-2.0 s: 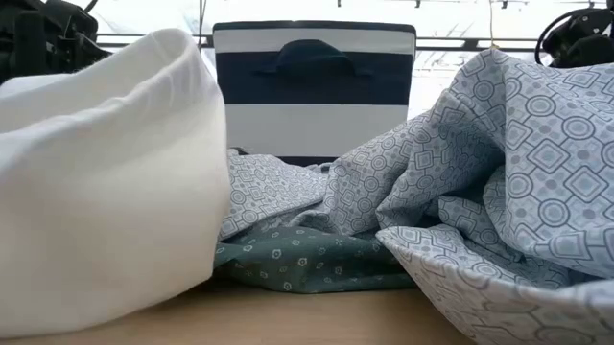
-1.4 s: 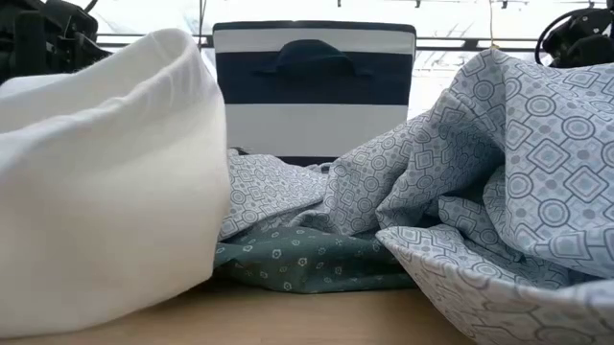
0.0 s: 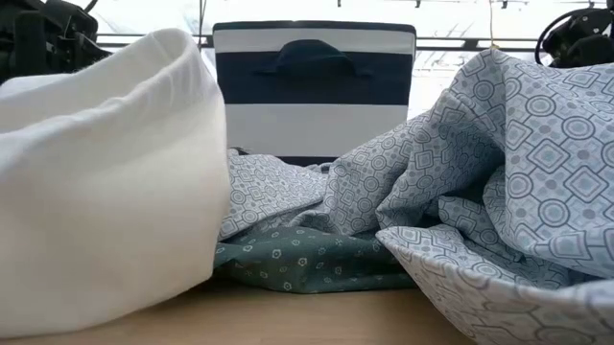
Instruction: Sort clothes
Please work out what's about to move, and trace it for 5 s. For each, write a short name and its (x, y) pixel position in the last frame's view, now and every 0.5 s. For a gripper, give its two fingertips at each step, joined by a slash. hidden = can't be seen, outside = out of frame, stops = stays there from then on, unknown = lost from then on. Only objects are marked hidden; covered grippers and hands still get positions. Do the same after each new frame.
robot's left gripper: (165, 75)/(154, 68) (165, 75)/(154, 68) (165, 78)/(155, 62) (165, 68)/(155, 51) (144, 45)/(149, 35) (144, 49)/(153, 46) (158, 123)/(167, 121) (156, 170)/(164, 168) (151, 196)/(159, 198) (158, 156)/(158, 156) (153, 33)/(153, 33)

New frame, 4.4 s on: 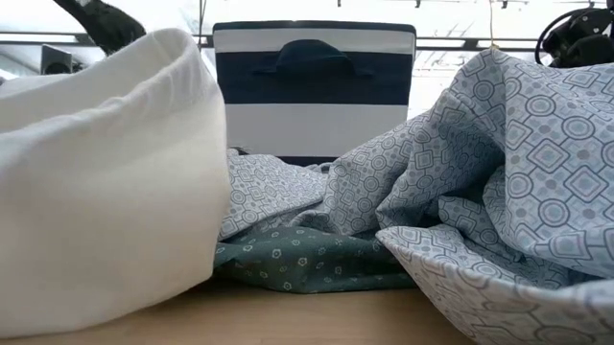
black cloth item: hidden hidden (136, 46) (217, 29) (270, 23) (309, 27) hidden hidden hidden hidden hidden
robot's left gripper: (154, 178)/(154, 178) (154, 54)/(154, 54) outside outside outside outside outside (272, 5)/outside outside (126, 51)/(123, 35) (145, 96)/(140, 79)

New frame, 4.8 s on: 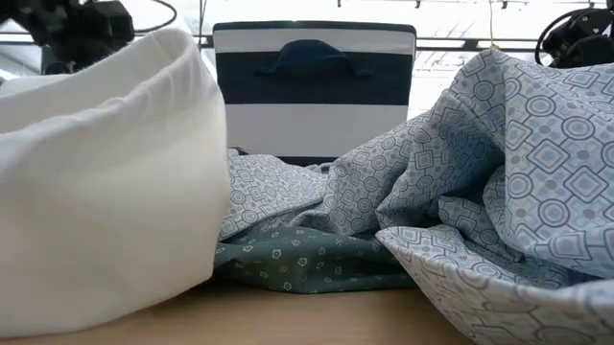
dark red cloth item: hidden hidden hidden hidden hidden hidden (29, 58) (209, 12) (295, 11) hidden hidden
robot's left gripper: (140, 90)/(137, 75) (129, 88)/(119, 68) (111, 99)/(97, 77) (30, 97)/outside outside outside outside outside outside outside outside

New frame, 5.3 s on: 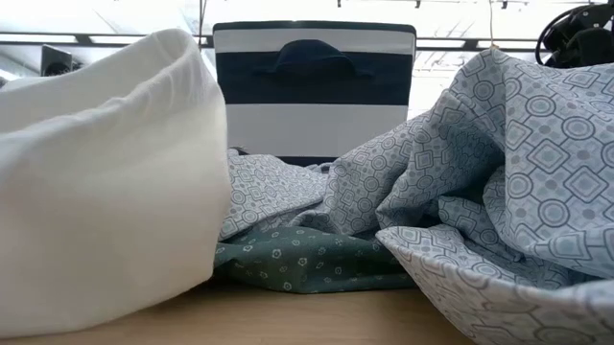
robot's left gripper: outside outside (204, 51)/(202, 38) (197, 59)/(193, 45) (191, 52)/(187, 36) (190, 52)/(187, 36) (191, 52)/(187, 36) (191, 53)/(187, 38) (190, 55)/(187, 40) (189, 60)/(185, 45) (186, 70)/(183, 55)
robot's right gripper: (486, 101)/(481, 110) (486, 101)/(481, 110) (486, 101)/(481, 110) (486, 100)/(481, 109) (486, 100)/(481, 109) (479, 50)/(479, 67) (493, 10)/(503, 20) outside (445, 4)/(458, 1) (443, 100)/(453, 102) (460, 151)/(470, 153)

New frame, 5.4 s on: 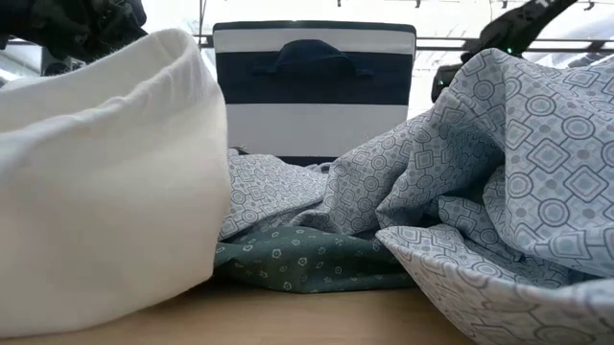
light blue geometric-patterned shirt: (480, 190) (480, 190) (480, 190) (480, 190) (480, 190) (480, 190) (480, 190) (480, 190) (480, 190) (473, 177) (436, 146)
robot's left gripper: (187, 79)/(184, 65) (184, 77)/(180, 62) (190, 95)/(187, 82) (194, 97)/(191, 83) (194, 97)/(191, 83) (194, 98)/(192, 84) (192, 82)/(188, 64) (180, 65)/(174, 44) (181, 66)/(174, 46) (182, 75)/(176, 56) (185, 75)/(180, 56)
robot's right gripper: (475, 188)/(483, 190) (479, 123)/(479, 123) outside outside outside outside outside/(549, 14) (602, 49)/(600, 70) (553, 147)/(545, 150) (473, 118)/(473, 119) outside

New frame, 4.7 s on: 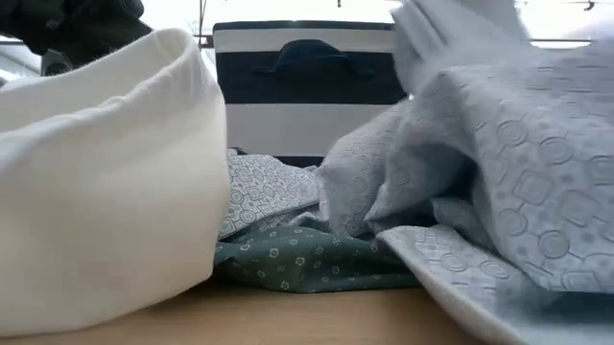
light blue geometric-patterned shirt: (470, 171) (414, 130) (364, 95) (343, 82) (350, 91) (357, 100) (359, 102) (359, 102) (349, 103) (338, 105) (350, 59)
robot's right gripper: (407, 1)/(407, 1) outside outside outside (346, 68)/(348, 70) (367, 17)/(374, 29) outside outside (472, 128)/(475, 141) (342, 143)/(350, 151) outside

